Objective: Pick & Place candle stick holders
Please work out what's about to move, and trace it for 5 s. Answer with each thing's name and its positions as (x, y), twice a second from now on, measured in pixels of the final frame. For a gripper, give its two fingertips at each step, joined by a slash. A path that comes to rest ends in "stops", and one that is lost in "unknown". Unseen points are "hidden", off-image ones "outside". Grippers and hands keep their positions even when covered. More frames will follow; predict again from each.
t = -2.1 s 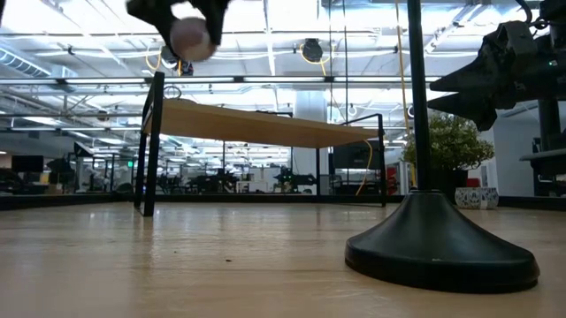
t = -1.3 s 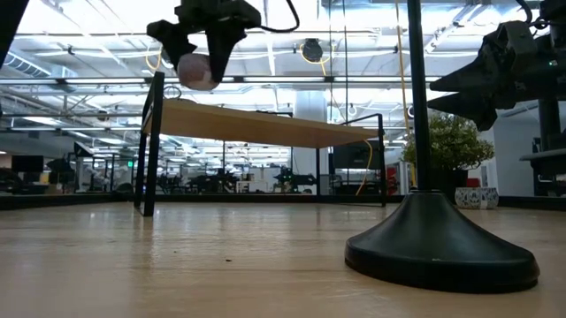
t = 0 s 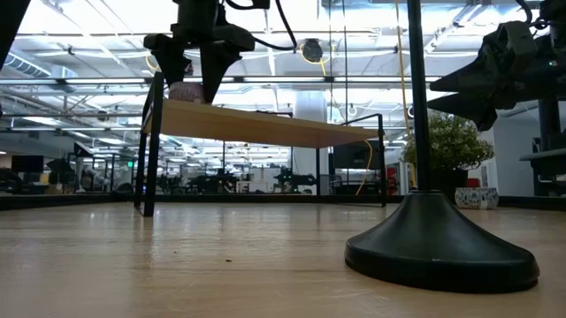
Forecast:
robot's left gripper: (173, 101)/(202, 104) (175, 61)/(203, 54) outside (167, 25)/(188, 4) (157, 48)/(168, 21) (135, 83)/(146, 60) (117, 108)/(133, 87) (122, 99)/(134, 80) (122, 105)/(130, 85) (130, 117)/(139, 94) (130, 117)/(139, 95)
robot's right gripper: (429, 90)/(428, 106) (429, 90)/(428, 106) (430, 52)/(426, 74) (432, 39)/(427, 63) (430, 44)/(428, 67) (424, 46)/(430, 65) (433, 89)/(448, 99) (446, 121)/(460, 127) (452, 138)/(461, 141) (451, 141)/(471, 146) (479, 161)/(503, 162)

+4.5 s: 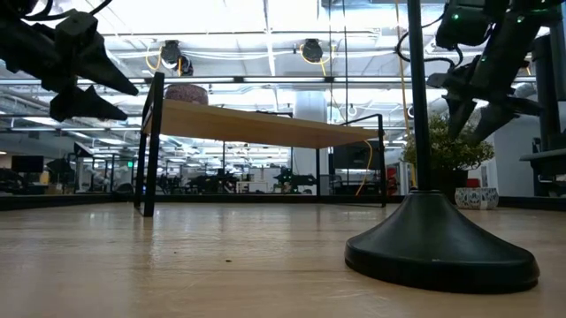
white patterned candle holder: (477, 198) (477, 198) (477, 198) (477, 198) (473, 198) (477, 191) (466, 192) (457, 194) (449, 198) (447, 196) (442, 188)
robot's right gripper: (451, 141)/(471, 146) (479, 161)/(503, 162) (485, 176)/(503, 175) (495, 192)/(508, 191) (489, 192)/(495, 192) (492, 199)/(494, 199) (488, 194)/(488, 194) (466, 190)/(467, 190) (457, 188)/(468, 190) (456, 190)/(463, 191) (456, 194)/(457, 194)

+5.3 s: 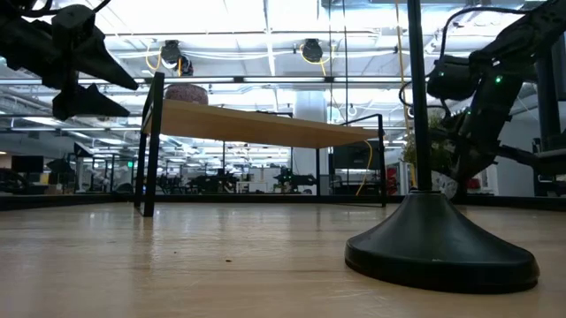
white patterned candle holder: (440, 182) (428, 156) (401, 118) (374, 79) (350, 49) (333, 49) (320, 49) stops
robot's left gripper: (133, 113)/(139, 89) (148, 82)/(153, 47) (161, 39)/outside outside (235, 1)/outside (274, 15)/outside (287, 34)/outside (294, 34)/outside (299, 49)/(316, 17) (311, 60)/(327, 30) (317, 71)/(332, 47)
robot's right gripper: (451, 185)/(451, 186) (438, 159)/(438, 159) (417, 127)/(417, 127) (386, 74)/(386, 74) (348, 62)/(348, 62) (325, 66)/(325, 66) (322, 62)/(322, 62) (321, 59)/(321, 59) (319, 66)/(319, 66) stops

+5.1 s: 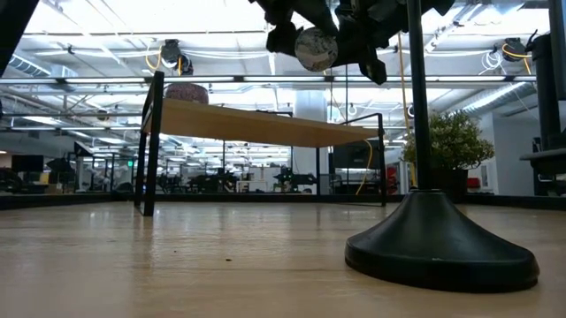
white patterned candle holder: (316, 49) (315, 50) (315, 51) (311, 54) (296, 67) (277, 76) (250, 63) (253, 64) (240, 93) (226, 106) (218, 111)
robot's left gripper: (320, 64)/(335, 39) (316, 71)/(331, 45) (322, 73)/(334, 49) (322, 73)/(333, 53) (303, 86)/(314, 73) (282, 98)/(296, 93) (252, 79)/(267, 75) (257, 80)/(275, 70) (245, 106)/(264, 98) (230, 118)/(250, 114) (232, 119)/(250, 115)

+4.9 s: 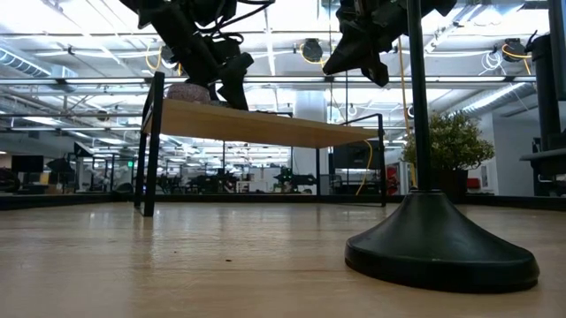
robot's left gripper: (232, 118)/(250, 115) (227, 113)/(244, 108) (230, 65)/(246, 52) outside outside outside outside outside outside outside outside
robot's right gripper: (324, 73)/(324, 73) (324, 73)/(324, 73) (324, 72)/(324, 72) (335, 63)/(335, 63) (371, 36)/(371, 36) (423, 24)/(423, 24) (435, 22)/(435, 22) stops

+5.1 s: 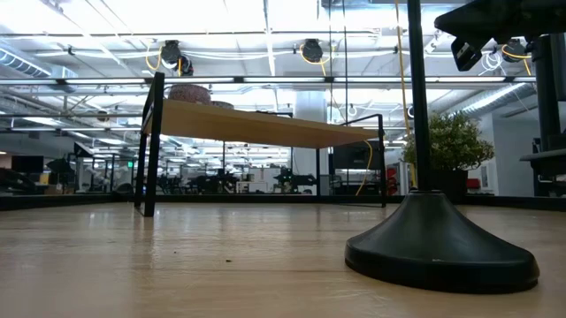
black candlestick holder: hidden (65, 78) (257, 35) (314, 33) (337, 34) (343, 37) (347, 42) (343, 45) (333, 47) (316, 43) (304, 67)
robot's left gripper: outside outside outside outside (293, 4)/(293, 4) (297, 3)/(297, 3) (303, 9)/(303, 8) (303, 9)/(303, 9) (286, 13)/outside (233, 0)/outside (195, 36)/(207, 20)
robot's right gripper: (434, 25)/(434, 25) (432, 0)/(432, 0) outside outside/(345, 1) (314, 10)/(311, 22) (304, 24)/(302, 35) (304, 26)/(303, 35) (304, 30)/(304, 31) (304, 37)/(304, 37) (293, 23)/(293, 23) (300, 48)/(300, 48)

